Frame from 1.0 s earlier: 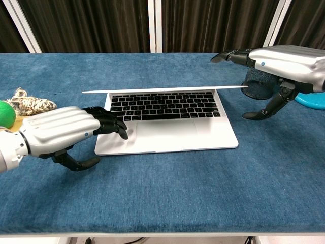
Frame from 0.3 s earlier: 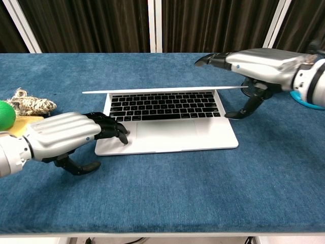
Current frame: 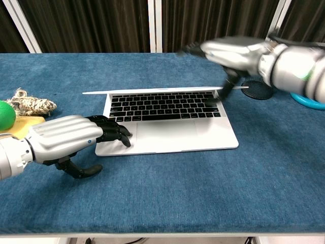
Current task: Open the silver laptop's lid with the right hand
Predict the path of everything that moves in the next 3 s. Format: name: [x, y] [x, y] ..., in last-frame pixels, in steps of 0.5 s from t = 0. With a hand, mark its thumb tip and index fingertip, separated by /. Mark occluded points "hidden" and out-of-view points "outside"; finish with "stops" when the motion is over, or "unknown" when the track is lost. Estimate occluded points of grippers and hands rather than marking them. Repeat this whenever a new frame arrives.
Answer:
silver laptop: [166, 121] [158, 102] [153, 84] [148, 79] [144, 80] stops
left robot hand: [102, 167]/[129, 146] [104, 166]/[131, 144] [102, 167]/[129, 144] [95, 167]/[124, 145] [91, 168]/[119, 146] outside outside
right robot hand: [205, 103]/[178, 53] [190, 67]/[163, 22] [176, 35]/[166, 0] [183, 22]/[175, 0] [181, 19]/[175, 0] outside outside

